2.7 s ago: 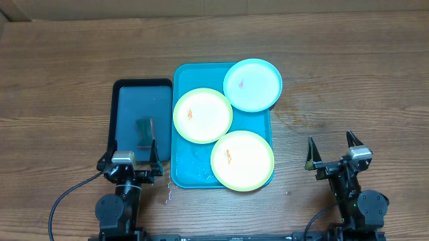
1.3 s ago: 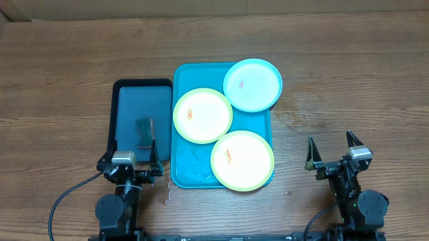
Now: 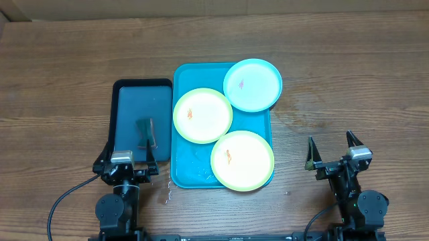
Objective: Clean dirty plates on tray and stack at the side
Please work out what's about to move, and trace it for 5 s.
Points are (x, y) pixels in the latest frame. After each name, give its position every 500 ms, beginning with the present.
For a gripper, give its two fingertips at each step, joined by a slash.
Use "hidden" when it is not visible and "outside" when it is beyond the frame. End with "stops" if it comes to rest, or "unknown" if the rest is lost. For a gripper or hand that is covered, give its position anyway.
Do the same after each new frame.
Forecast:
robot's left gripper: (110, 143)/(147, 141) (120, 145)/(154, 143) (98, 133)/(140, 130) (95, 112)/(138, 107) (126, 118)/(126, 118) (128, 131)/(134, 130) (120, 131)/(143, 125) (120, 130)/(142, 125) (121, 129)/(140, 124) (119, 128)/(138, 124) (117, 129)/(136, 124)
robot's right gripper: (309, 138)/(346, 132) (309, 138)/(344, 134) (330, 124)/(373, 118) (323, 100)/(362, 98) (307, 96)/(310, 97) (266, 119)/(283, 121) (237, 117)/(247, 117) (228, 115)/(238, 114) (230, 113)/(238, 112) (231, 115)/(235, 115) (231, 115)/(235, 115)

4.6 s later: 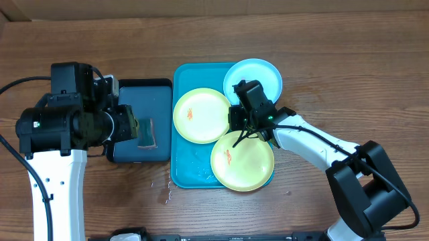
robot's left gripper: (118, 128)/(137, 124) (117, 129)/(136, 124) (117, 128)/(136, 123) (117, 127)/(136, 122) (116, 128)/(135, 124) (126, 138)/(144, 133) (137, 133)/(150, 130) stops

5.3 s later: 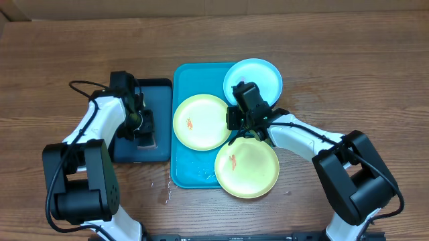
green sponge: (145, 133) (143, 125) (138, 111) (139, 111) (139, 111) (139, 111) (139, 111) (139, 111) (139, 111) (144, 115) (153, 122)
robot's left gripper: (142, 134)/(148, 133) (145, 133)/(145, 133) (134, 108)/(134, 108) (137, 112)/(138, 112) (138, 112)/(138, 112) (138, 112)/(138, 112) (138, 112)/(138, 111) (138, 111)/(138, 111) (138, 112)/(138, 112) (145, 115)/(145, 115) (152, 121)/(155, 121)
robot's right gripper: (231, 115)/(232, 115) (231, 115)/(232, 115) (231, 113)/(231, 113) (229, 108)/(229, 108) (228, 106)/(229, 106) (226, 107)/(230, 106) (228, 106)/(229, 106) (227, 108)/(231, 108) (232, 116)/(233, 116) stops

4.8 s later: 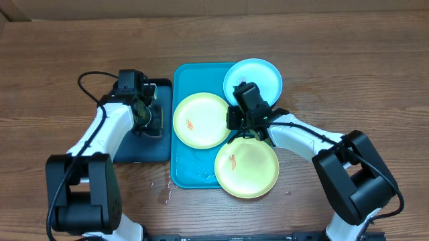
green sponge: (153, 122) (153, 123) (154, 123) (154, 123) (150, 119) (147, 116) stops
robot's left gripper: (153, 122)/(154, 122) (150, 122)/(155, 122) (152, 125)/(155, 125) (150, 123)/(150, 123) (145, 116)/(145, 116) stops

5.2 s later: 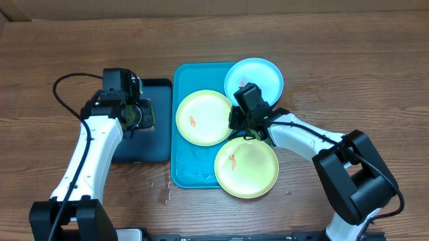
green sponge: (145, 115) (144, 115) (159, 111) (188, 110) (194, 117) (195, 119) (198, 118) (195, 113) (197, 119) (199, 113) (195, 104)
robot's left gripper: (143, 117)/(143, 117) (143, 117)/(143, 117) (151, 108)/(151, 108) (192, 111)/(192, 111) (191, 114)/(192, 114) (192, 121)/(193, 121) (208, 118)/(208, 118) (195, 113)/(195, 113) (194, 123)/(194, 123) (200, 106)/(200, 106) (194, 113)/(194, 113)

